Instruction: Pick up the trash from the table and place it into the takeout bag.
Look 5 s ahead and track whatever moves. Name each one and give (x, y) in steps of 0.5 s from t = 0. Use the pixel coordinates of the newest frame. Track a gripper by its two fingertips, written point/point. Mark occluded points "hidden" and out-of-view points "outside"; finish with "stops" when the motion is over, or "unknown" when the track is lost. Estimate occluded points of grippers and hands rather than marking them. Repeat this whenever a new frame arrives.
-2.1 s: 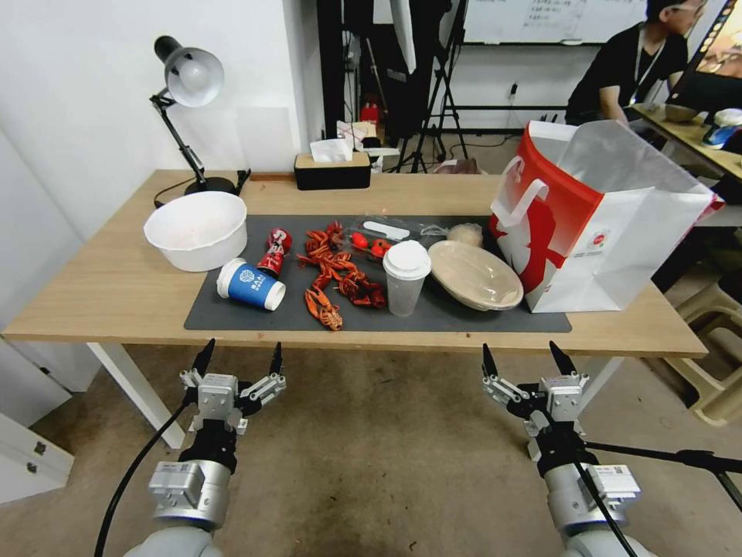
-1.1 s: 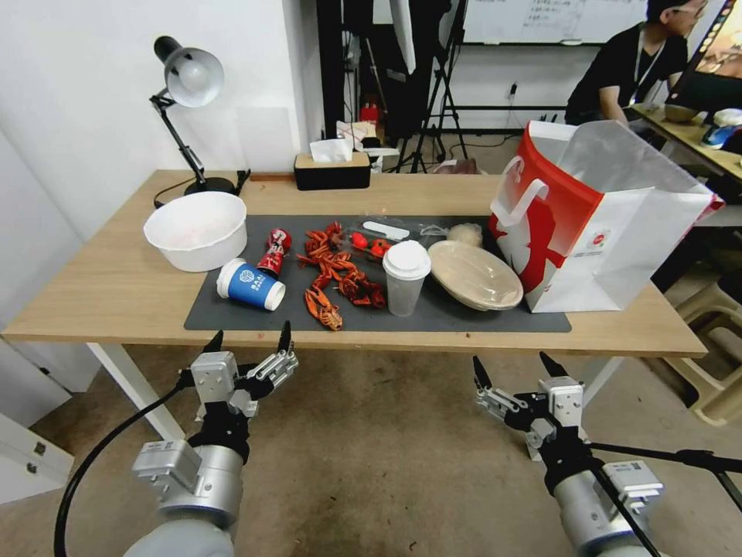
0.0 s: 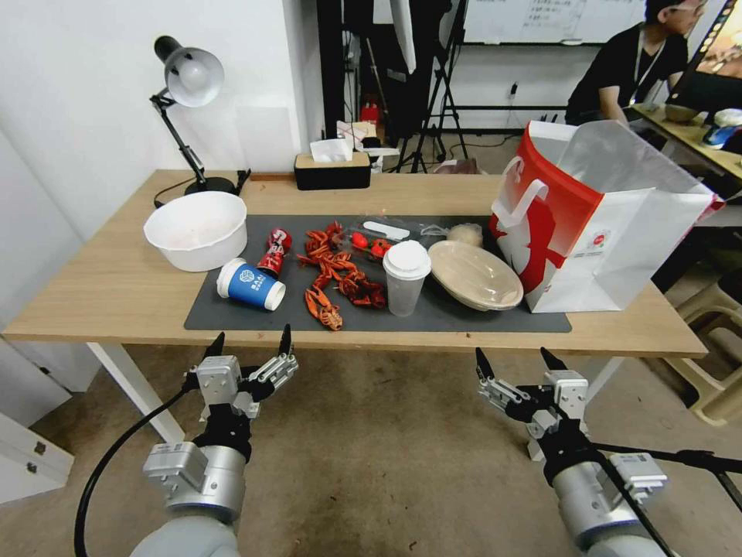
beige oval paper bowl: (475, 275) (475, 275) (475, 275) (475, 275) (474, 273) (470, 269) (469, 265) (480, 256) (522, 212) (603, 135) (661, 95)
robot's left gripper: (227, 335)/(290, 327) (222, 335)/(284, 328) (242, 340)/(300, 337) (228, 340)/(288, 336) (222, 341)/(283, 335) (218, 341)/(279, 335) (219, 342)/(280, 335) (214, 340)/(275, 332) stops
robot's right gripper: (541, 350)/(478, 351) (530, 347)/(476, 337) (530, 334)/(508, 298) (508, 323)/(491, 287) (494, 310)/(484, 278) (491, 300)/(488, 290) (490, 295)/(490, 295) (497, 288)/(497, 288) (551, 262)/(551, 261) (639, 177)/(639, 177) (701, 136)/(700, 136)

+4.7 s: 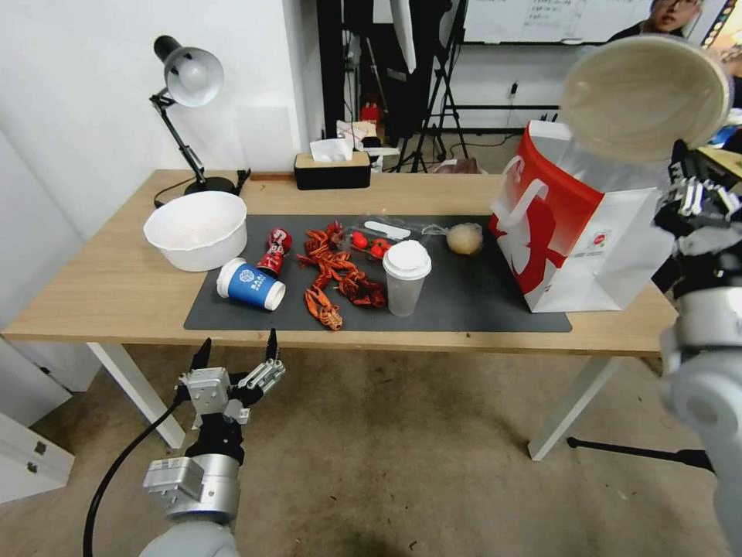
robot's left gripper: (213, 340)/(274, 331) (214, 338)/(275, 330) (210, 336)/(272, 327) (207, 334)/(269, 325) (204, 332)/(267, 323) (204, 335)/(267, 326) (209, 337)/(270, 329) (209, 337)/(270, 328) (195, 332)/(257, 322) (183, 336)/(246, 323) (178, 339)/(241, 326)
robot's right gripper: (686, 145)/(685, 145) (685, 149)/(684, 149) (693, 154)/(657, 144) (692, 155)/(629, 137) (627, 187)/(563, 182) (599, 281)/(537, 280) (582, 348)/(525, 345) (557, 327)/(502, 330) (486, 291)/(436, 306) (444, 269)/(399, 286) (433, 275)/(391, 290)

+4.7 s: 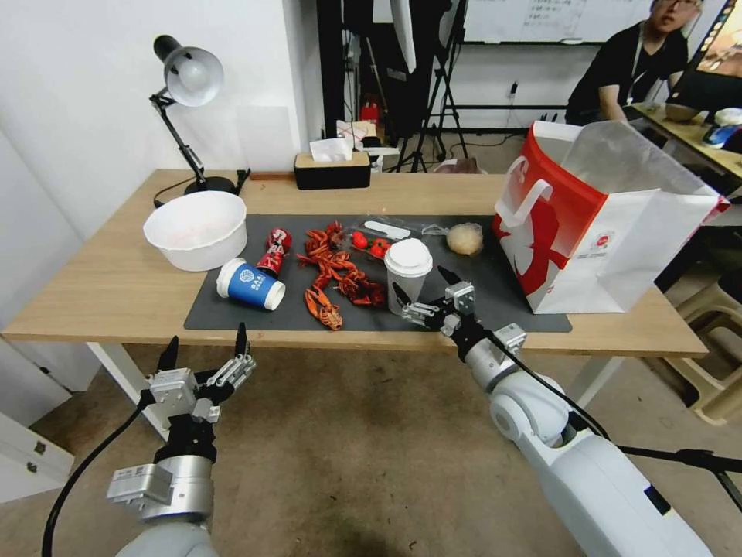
clear plastic cup with white lid: (407, 276) (405, 276) (409, 271) (441, 239) (532, 154) (611, 112) (630, 149) hidden hidden hidden hidden
robot's right gripper: (438, 268)/(394, 284) (428, 279)/(387, 295) (416, 281)/(390, 291) (434, 256)/(427, 258) (516, 174)/(515, 174) (618, 110)/(618, 110) (626, 156)/(626, 156) (636, 163)/(611, 153) (653, 158)/(595, 137) (591, 143)/(531, 147) (555, 220)/(498, 228)

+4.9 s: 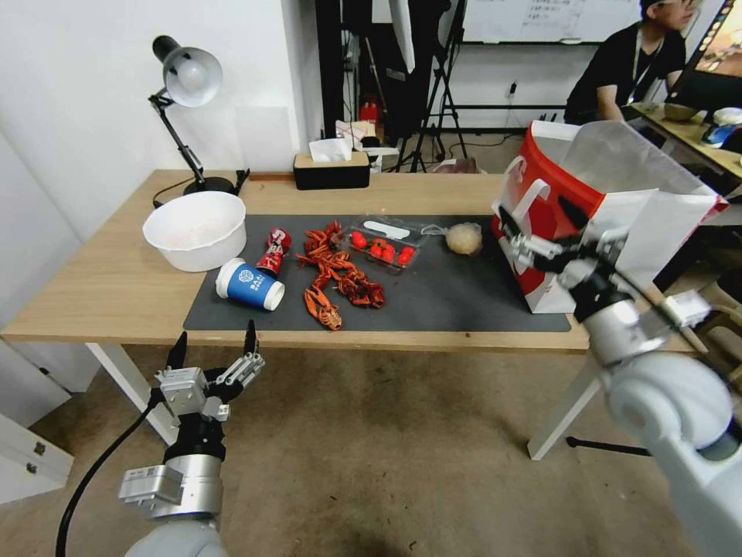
robot's right gripper: (559, 200)/(501, 211) (542, 276)/(487, 283) (527, 323)/(472, 329) (518, 342)/(464, 348) (509, 343)/(456, 348) (491, 310)/(438, 318) (477, 281)/(425, 290) (483, 254)/(431, 255) (493, 239)/(443, 237) (492, 230)/(443, 229) (492, 231)/(445, 228)

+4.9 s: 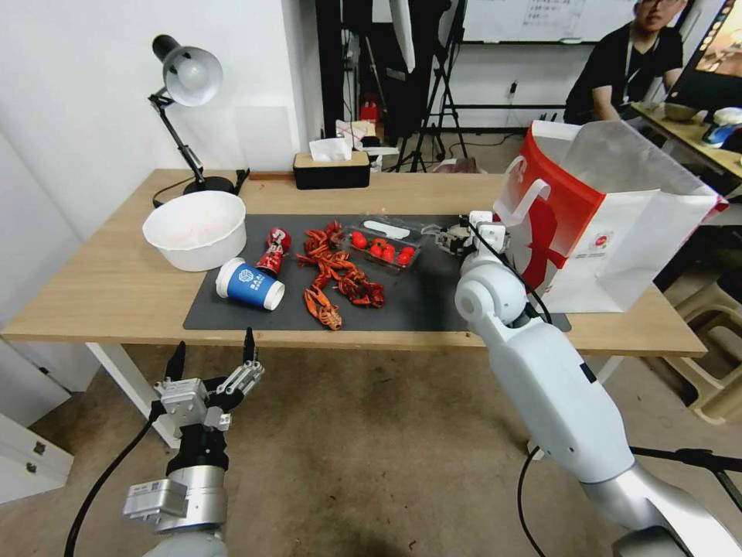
bun in plastic bag: (464, 239) (464, 239) (464, 239) (464, 239) (464, 239) (463, 238) (461, 236) (465, 234) (480, 230) (494, 220) (540, 180)
robot's right gripper: (493, 230)/(445, 227) (487, 231)/(441, 227) (484, 228)/(439, 224) (480, 232)/(437, 229) (480, 236)/(438, 232) (479, 239)/(438, 235) (473, 240)/(445, 237) (462, 238)/(455, 237) (475, 234)/(472, 234) (486, 233)/(482, 233) (507, 246)/(502, 246)

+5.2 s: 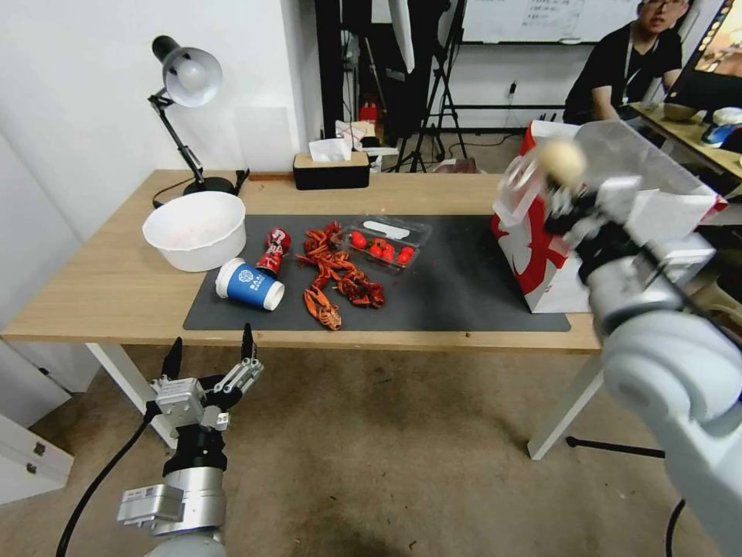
bun in plastic bag: (559, 164) (650, 86) (632, 118) hidden hidden hidden hidden hidden hidden hidden hidden
robot's left gripper: (183, 340)/(248, 326) (182, 340)/(247, 326) (179, 342)/(244, 327) (179, 342)/(244, 327) (176, 340)/(242, 325) (172, 339)/(239, 323) (175, 337)/(242, 322) (182, 334)/(248, 321) (180, 335)/(244, 320) (194, 328)/(245, 303) (236, 311)/(276, 282)
robot's right gripper: (564, 161)/(559, 162) (653, 93)/(647, 93) (645, 124)/(624, 122) (666, 138)/(604, 130) (669, 139)/(597, 130) (597, 156)/(533, 155) (570, 221)/(513, 230) (584, 308)/(530, 308) (575, 346)/(521, 344) (559, 340)/(507, 340) (564, 338)/(510, 338)

